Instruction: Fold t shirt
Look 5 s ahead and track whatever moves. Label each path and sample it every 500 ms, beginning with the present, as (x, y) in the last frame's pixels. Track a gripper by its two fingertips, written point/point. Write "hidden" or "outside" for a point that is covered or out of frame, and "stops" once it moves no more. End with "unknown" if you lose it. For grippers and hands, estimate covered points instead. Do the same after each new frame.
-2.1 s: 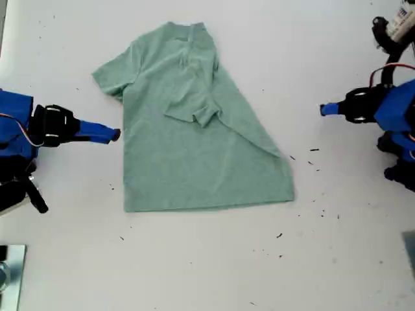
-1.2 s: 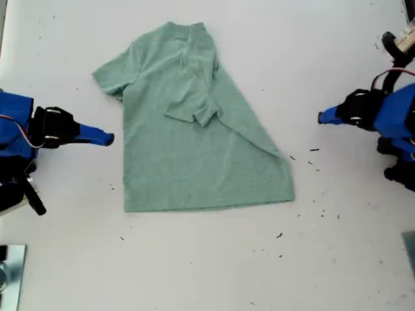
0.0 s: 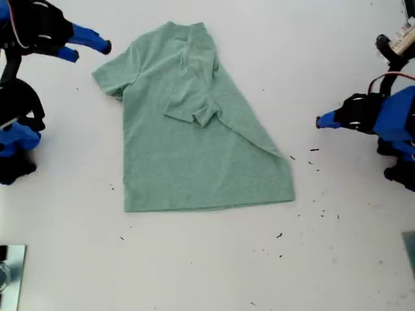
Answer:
green t-shirt: (192, 127) (192, 127) (191, 127) (189, 129) (195, 131) (200, 133) stops
robot's left gripper: (85, 55)/(105, 51) (91, 51)/(111, 46) (103, 81)/(120, 78) (116, 61)/(116, 61) (144, 58)/(145, 57) (209, 73)/(224, 74) (123, 39)/(126, 38) (110, 128)/(110, 128) (110, 131)/(110, 131) stops
robot's right gripper: (323, 123)/(321, 123) (322, 124)/(321, 123) (322, 124)/(320, 124) (322, 125)/(320, 124) (322, 125)/(320, 124) (322, 125)/(320, 125) (322, 125)/(320, 125) (321, 128)/(319, 127) (318, 104)/(308, 109) (295, 140)/(273, 153) (286, 163)/(267, 174)

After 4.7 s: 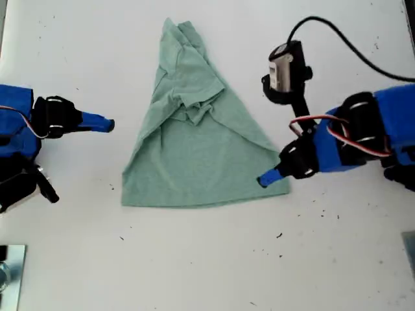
green t-shirt: (200, 133) (200, 133) (202, 133) (200, 133) (198, 133) (196, 131) (193, 130) stops
robot's left gripper: (110, 131)/(110, 131) (110, 134)/(110, 134) (110, 134)/(110, 134) (110, 134)/(110, 134) (110, 134)/(110, 134) (110, 134)/(110, 134) (110, 134)/(110, 134) (111, 134)/(111, 134) (105, 143)/(105, 143) (117, 158)/(130, 160) (124, 173)/(144, 178)
robot's right gripper: (284, 160)/(264, 172) (288, 162)/(269, 172) (286, 164)/(284, 165) (284, 155)/(282, 156) (245, 160)/(243, 162) (195, 169)/(185, 179) (252, 124)/(244, 131) (320, 121)/(318, 121) (320, 121)/(318, 121) (317, 118)/(315, 119) (316, 118)/(315, 118)

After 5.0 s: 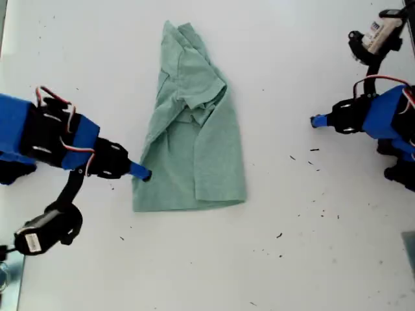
green t-shirt: (192, 129) (182, 128) (182, 126) (189, 121) (193, 119) (193, 119) (193, 119) (193, 119) (193, 119) (193, 123) (192, 135)
robot's left gripper: (124, 173)/(144, 178) (122, 173)/(122, 173) (138, 168)/(139, 168) (210, 168)/(211, 168) (177, 113)/(190, 118) (107, 133)/(111, 133) (128, 154)/(132, 155) (154, 166)/(176, 177) (174, 171)/(186, 177) (182, 178)/(182, 178) (188, 193)/(189, 193)
robot's right gripper: (316, 118)/(315, 118) (315, 117)/(314, 117) (317, 118)/(315, 118) (317, 118)/(315, 118) (316, 117)/(315, 118) (316, 117)/(315, 118) (292, 132)/(288, 134) (246, 153)/(220, 173) (236, 170)/(211, 185) (225, 179)/(222, 181) (211, 185)/(209, 188)

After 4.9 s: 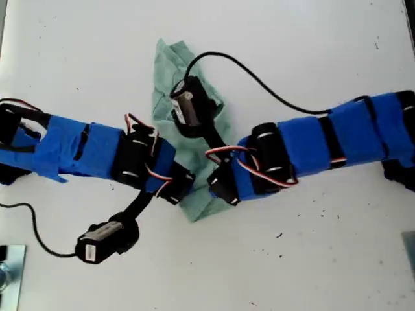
green t-shirt: (193, 130) (191, 147) (190, 121) (187, 103) (186, 100) (186, 100) (186, 100) (186, 100) (186, 100) (186, 100) (186, 89)
robot's left gripper: (187, 189)/(188, 189) (186, 198)/(186, 198) (189, 122)/(189, 122) (119, 20)/(130, 12) (89, 77)/(90, 75) (112, 122)/(116, 119) stops
robot's right gripper: (216, 183)/(213, 185) (204, 192)/(202, 194) (208, 104)/(203, 106) outside (329, 70)/(318, 69) (322, 113)/(312, 110) (338, 97)/(329, 94) (332, 112)/(317, 99) (299, 104)/(297, 104) (207, 152)/(206, 153) (195, 156)/(194, 156)

